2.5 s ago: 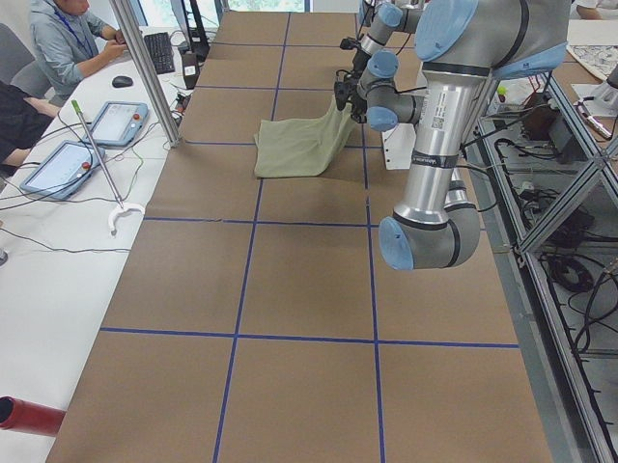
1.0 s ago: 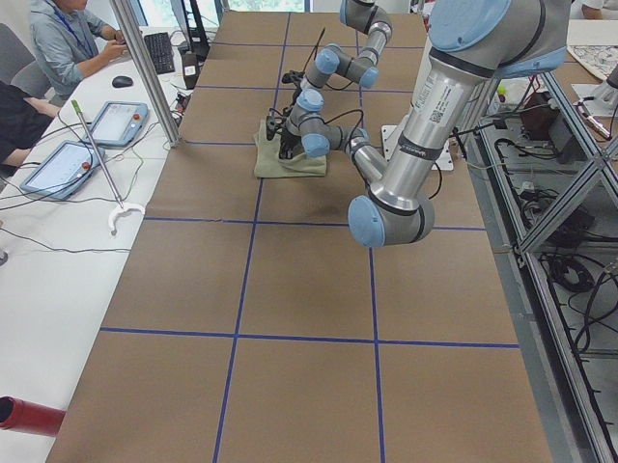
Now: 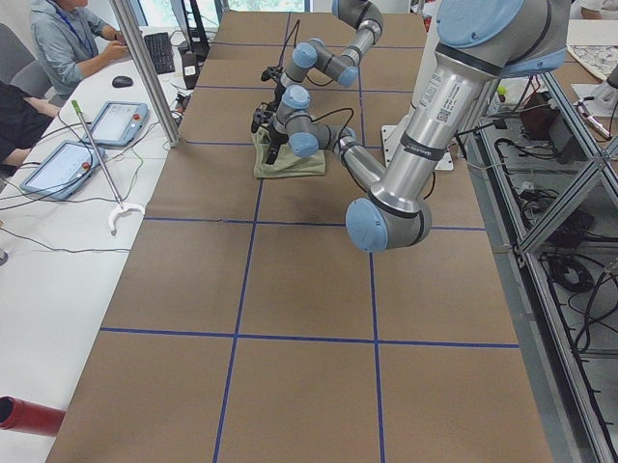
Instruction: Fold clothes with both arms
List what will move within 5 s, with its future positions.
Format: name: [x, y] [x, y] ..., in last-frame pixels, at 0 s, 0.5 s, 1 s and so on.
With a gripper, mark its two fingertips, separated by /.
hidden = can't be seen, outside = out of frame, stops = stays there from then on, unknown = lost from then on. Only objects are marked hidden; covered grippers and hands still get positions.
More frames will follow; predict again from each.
robot's right gripper: [266, 123]/[277, 114] [285, 136]/[291, 125] [277, 136]/[282, 124] [267, 133]/[273, 122] [265, 133]/[271, 125] [262, 135]/[270, 128] [264, 135]/[268, 131] [260, 127]/[260, 127] [253, 119]/[253, 119] [249, 125]/[255, 117] [248, 115]/[254, 102]

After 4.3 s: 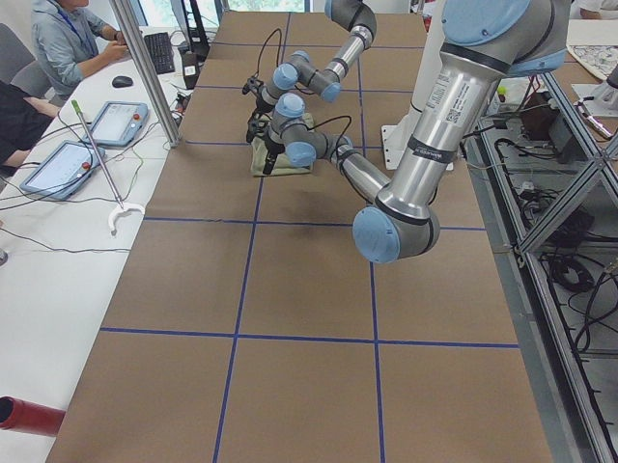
robot's left gripper: [266, 174]/[272, 155] [268, 173]/[270, 153] [262, 174]/[262, 158] [264, 172]/[264, 157] [265, 169]/[265, 161] [262, 167]/[262, 167] [252, 170]/[252, 170] [252, 177]/[254, 168] [257, 185]/[266, 166] [257, 217]/[273, 199] [272, 293]/[286, 265]
robot's right gripper: [251, 124]/[255, 119] [247, 120]/[254, 107] [252, 106]/[256, 94] [254, 106]/[258, 94] [254, 106]/[258, 94] [254, 106]/[259, 94] [255, 106]/[259, 94] [257, 106]/[260, 94] [256, 86]/[257, 74] [264, 37]/[261, 27] [293, 19]/[290, 11]

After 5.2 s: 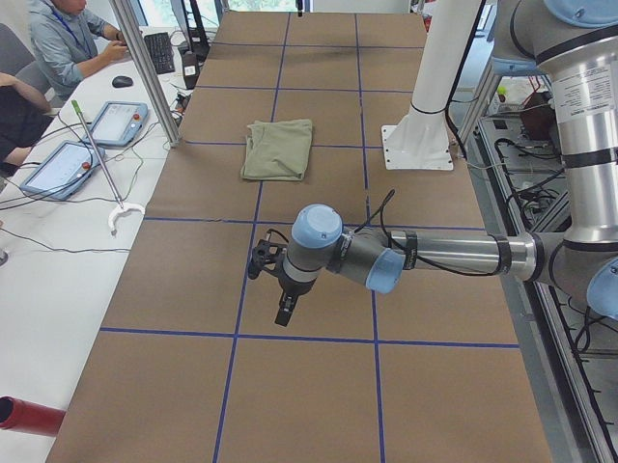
robot's left gripper: [280, 320]/[291, 288] [297, 340]/[303, 306] [300, 332]/[305, 298] [299, 329]/[304, 295] [297, 326]/[303, 292] stops

